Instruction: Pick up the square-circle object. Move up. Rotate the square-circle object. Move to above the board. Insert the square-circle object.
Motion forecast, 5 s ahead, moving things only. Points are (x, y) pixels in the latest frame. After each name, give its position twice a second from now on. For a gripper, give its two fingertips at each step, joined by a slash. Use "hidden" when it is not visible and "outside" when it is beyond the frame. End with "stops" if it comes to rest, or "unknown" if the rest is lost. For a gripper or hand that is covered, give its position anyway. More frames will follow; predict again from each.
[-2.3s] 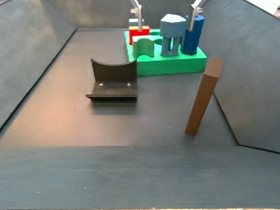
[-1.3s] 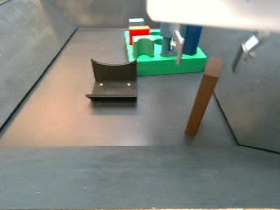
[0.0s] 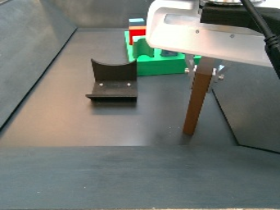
brown square-circle peg: (198, 94) (201, 93) (203, 87) (206, 68) (190, 37) (181, 19) (182, 19) (183, 22) (182, 31) (179, 50) (177, 60)
gripper: (190, 86)/(209, 90) (192, 86)/(212, 90) (193, 81)/(213, 86) (196, 57)/(218, 61) (181, 15)/(201, 18) outside/(193, 0) outside/(193, 0) outside (173, 22)/(190, 22) (170, 44)/(185, 44) (158, 50)/(192, 50)

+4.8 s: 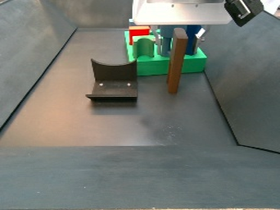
brown square-circle peg: (177, 60) (177, 60) (177, 60) (177, 60) (177, 60) (177, 60) (177, 60) (177, 60) (176, 59) (174, 53) (168, 29)
gripper: (162, 53)/(189, 52) (159, 37)/(195, 37) (162, 18)/(201, 20) (163, 16)/(201, 22) (166, 15)/(199, 25) (171, 14)/(195, 26) (176, 13)/(189, 27) (178, 17)/(187, 31) (175, 39)/(182, 54) (172, 41)/(175, 47) (165, 12)/(168, 17)

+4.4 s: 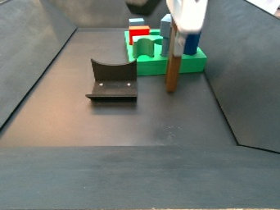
brown square-circle peg: (175, 58) (169, 34) (164, 10) (163, 2) hidden hidden hidden hidden hidden hidden (174, 10)
gripper: (174, 46)/(177, 53) (166, 17)/(169, 23) outside outside outside outside outside outside outside outside outside

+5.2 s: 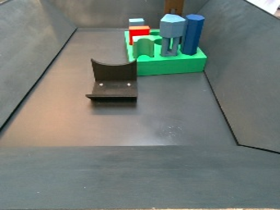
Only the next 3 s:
brown square-circle peg: (174, 10) (176, 12) (179, 14) (181, 17) (181, 20) (180, 24) (177, 23)
gripper: outside outside outside (178, 0)/(188, 0) (176, 11)/(186, 11) (175, 15)/(185, 15) (171, 15)/(181, 15)

